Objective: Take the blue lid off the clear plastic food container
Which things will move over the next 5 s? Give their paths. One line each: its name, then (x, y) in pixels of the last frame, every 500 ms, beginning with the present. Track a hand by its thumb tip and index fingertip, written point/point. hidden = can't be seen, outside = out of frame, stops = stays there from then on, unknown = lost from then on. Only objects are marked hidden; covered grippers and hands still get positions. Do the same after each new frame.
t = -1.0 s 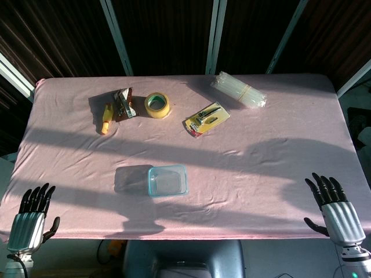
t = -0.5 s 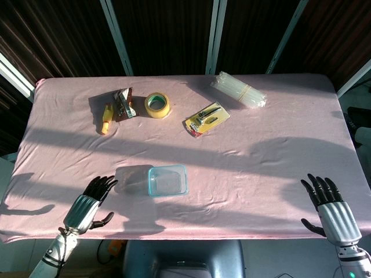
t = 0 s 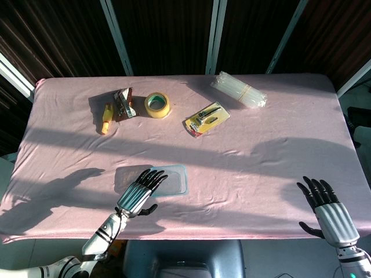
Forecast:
blue plastic lid: (168, 180) (168, 180) (170, 180) (177, 186) (180, 188) (179, 188) (178, 188) (176, 188) stops
clear plastic food container: (168, 181) (168, 181) (170, 181) (177, 187) (180, 188) (179, 189) (178, 189) (176, 189) stops
left robot hand: (157, 204)/(168, 175) (160, 197)/(170, 167) (163, 196)/(172, 167) (169, 202)/(180, 172) (172, 204)/(183, 173) (171, 204)/(182, 173) (170, 204)/(181, 173) (168, 204)/(179, 173) stops
right robot hand: (299, 222)/(297, 183) (301, 222)/(299, 182) (294, 221)/(290, 182) (268, 216)/(256, 182) (230, 209)/(224, 197) (209, 207)/(206, 200) (199, 206)/(197, 199) (194, 205)/(193, 200) (192, 204)/(190, 199) stops

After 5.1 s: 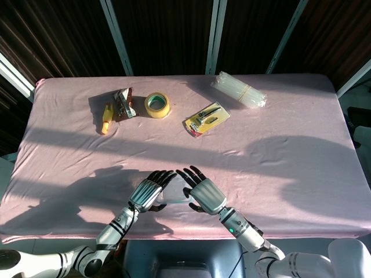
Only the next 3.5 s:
blue plastic lid: (174, 188) (173, 186) (175, 187) (173, 186) (180, 180) (198, 175) (215, 177) (217, 181)
clear plastic food container: (174, 189) (173, 188) (174, 191) (173, 189) (170, 184) stops
left robot hand: (166, 204)/(177, 174) (165, 204)/(176, 174) (165, 209)/(177, 179) (165, 206)/(176, 176) (157, 198)/(167, 169) (142, 190)/(150, 161) (124, 188)/(129, 158) (119, 191)/(123, 161)
right robot hand: (189, 204)/(188, 197) (187, 201)/(186, 195) (184, 196)/(183, 190) (182, 195)/(184, 194) (186, 194)/(189, 193) (201, 191)/(203, 189) (220, 194)/(212, 181) (223, 203)/(202, 174)

